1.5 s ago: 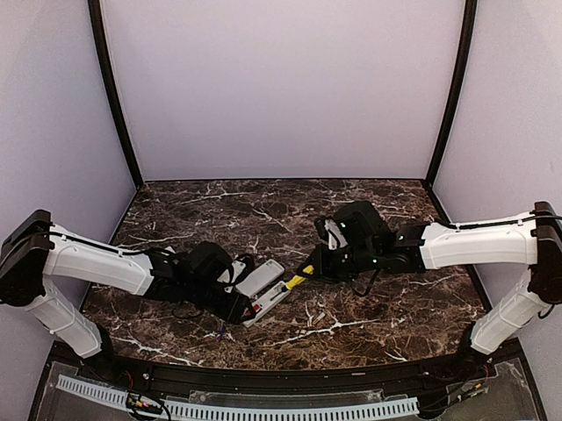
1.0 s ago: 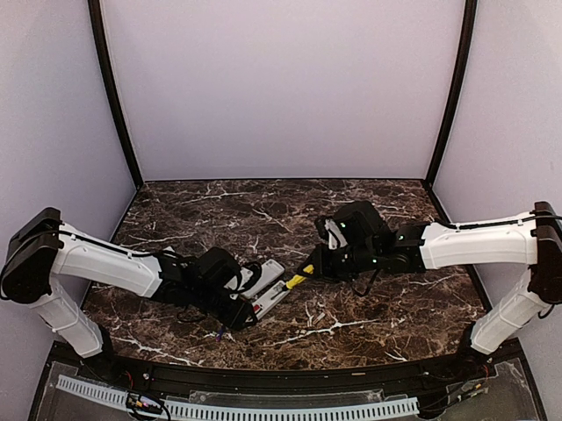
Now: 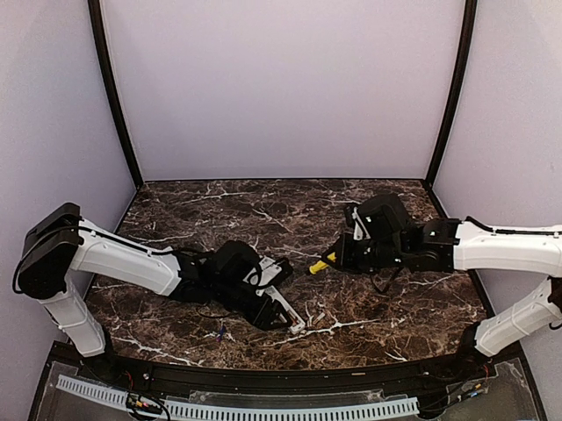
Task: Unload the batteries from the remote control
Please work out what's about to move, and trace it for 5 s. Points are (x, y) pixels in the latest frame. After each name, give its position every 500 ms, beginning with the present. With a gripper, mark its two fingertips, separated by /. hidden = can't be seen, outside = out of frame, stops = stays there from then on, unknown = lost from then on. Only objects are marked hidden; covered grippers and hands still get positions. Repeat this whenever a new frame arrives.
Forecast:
yellow-handled screwdriver: (317, 267) (322, 266) (326, 266) (330, 266) (330, 266) (331, 266) (336, 267) (340, 275) (338, 285) (334, 286) (332, 286)
red battery: (290, 318) (291, 317) (293, 316) (296, 313) (298, 304) (296, 301) (297, 302) (299, 305) stops
robot's left gripper: (279, 315)/(291, 323) (282, 280)/(295, 288) (286, 282)/(299, 291) (281, 290)/(294, 298) (272, 301)/(285, 310) (271, 306)/(284, 321) (268, 313)/(278, 326) (267, 316)/(273, 327) stops
robot's right gripper: (323, 258)/(327, 259) (332, 257)/(337, 259) (337, 257)/(341, 259) (337, 256)/(342, 258) (337, 257)/(341, 258) (338, 257)/(342, 259) (344, 257)/(348, 258) (345, 268)/(349, 269) (344, 278)/(348, 278) (339, 276)/(343, 277) (337, 277)/(341, 278)

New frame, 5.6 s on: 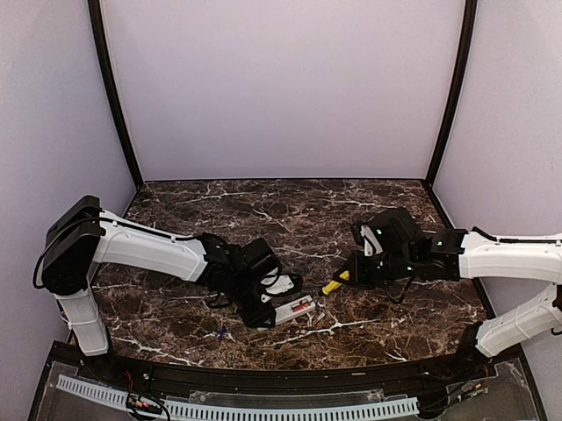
slim white remote control: (285, 312) (285, 312) (285, 312) (285, 312) (285, 312) (285, 312) (285, 312) (285, 312) (285, 312) (277, 300) (268, 287)
yellow-handled screwdriver: (330, 287) (332, 285) (332, 285) (332, 285) (332, 285) (335, 284) (336, 283) (330, 277) (334, 274) (340, 269) (338, 268)
red battery: (300, 307) (300, 307) (300, 307) (300, 307) (300, 307) (300, 307) (300, 307) (296, 304) (299, 306) (292, 294) hidden
robot's left gripper: (267, 315)/(273, 326) (267, 315)/(273, 326) (267, 315)/(273, 326) (267, 315)/(273, 326) (267, 315)/(273, 326) (267, 315)/(272, 326) (267, 315)/(272, 326) (266, 316)/(272, 327) (267, 315)/(272, 327) (258, 303)/(264, 315) (239, 268)/(243, 282)
robot's right gripper: (335, 277)/(339, 278) (337, 274)/(342, 275) (337, 275)/(341, 276) (336, 276)/(340, 277) (336, 277)/(340, 278) (341, 276)/(344, 278) (341, 275)/(344, 278) (338, 271)/(341, 273) (337, 267)/(340, 269) (347, 263)/(350, 265) (348, 259)/(351, 261)

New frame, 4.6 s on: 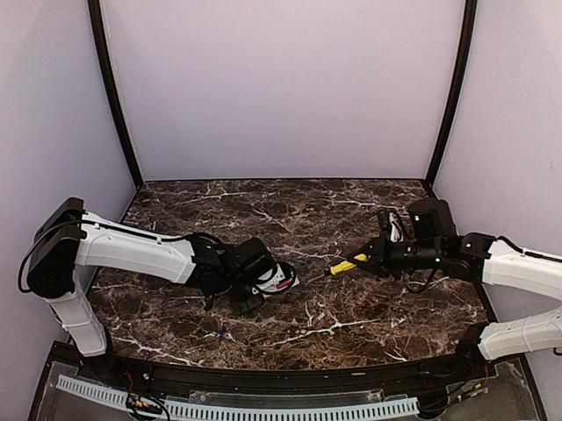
slim white remote control: (270, 290) (268, 286) (278, 305) (280, 313) (280, 313) (279, 315) (278, 317) (276, 312) (273, 306) stops
yellow-handled screwdriver: (342, 267) (337, 269) (328, 272) (331, 278) (331, 284) (327, 289) (322, 289) (318, 293) (323, 292) (335, 281) (324, 267)
red battery: (284, 284) hidden (297, 307) (296, 310) (296, 310) (294, 312) (292, 314) (303, 325) (314, 334) (318, 333) (319, 333)
robot's left gripper: (251, 289)/(257, 302) (242, 273)/(247, 288) (261, 305)/(264, 318) (261, 313)/(264, 326) (261, 313)/(264, 326) (260, 314)/(263, 327) (257, 315)/(261, 328) (257, 313)/(261, 326) (253, 303)/(258, 316) (256, 296)/(267, 320) (229, 228)/(250, 235)
robot's right gripper: (348, 259)/(351, 261) (345, 261)/(348, 263) (330, 265)/(333, 266) (338, 269)/(342, 271) (334, 277)/(338, 278) (332, 280)/(336, 281) (329, 283)/(333, 284) (320, 288)/(323, 290) (331, 278)/(335, 279) (341, 273)/(344, 275) (334, 253)/(337, 255)

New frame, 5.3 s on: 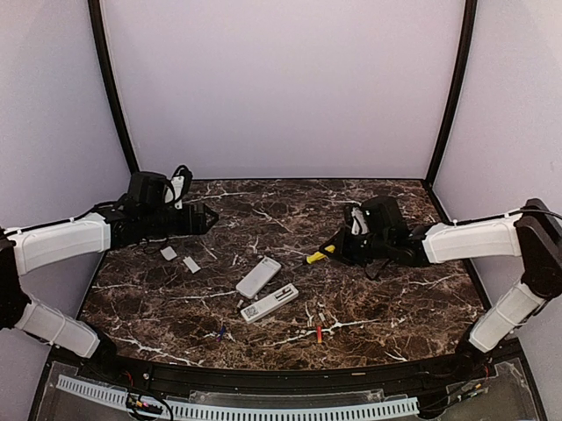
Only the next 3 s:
yellow-handled screwdriver: (315, 257) (302, 261) (304, 263) (305, 271) (306, 277) stops
robot's left gripper: (196, 218)/(217, 217) (173, 223)/(195, 219) (173, 221)/(194, 217) (171, 221)/(193, 217) (173, 225)/(195, 221) (118, 211)/(137, 200) (109, 225)/(132, 215)
robot's right gripper: (321, 249)/(324, 251) (308, 253)/(311, 255) (305, 252)/(316, 258) (304, 250)/(329, 259) (315, 239)/(344, 245) (396, 184)/(422, 194) (426, 210)/(454, 217)

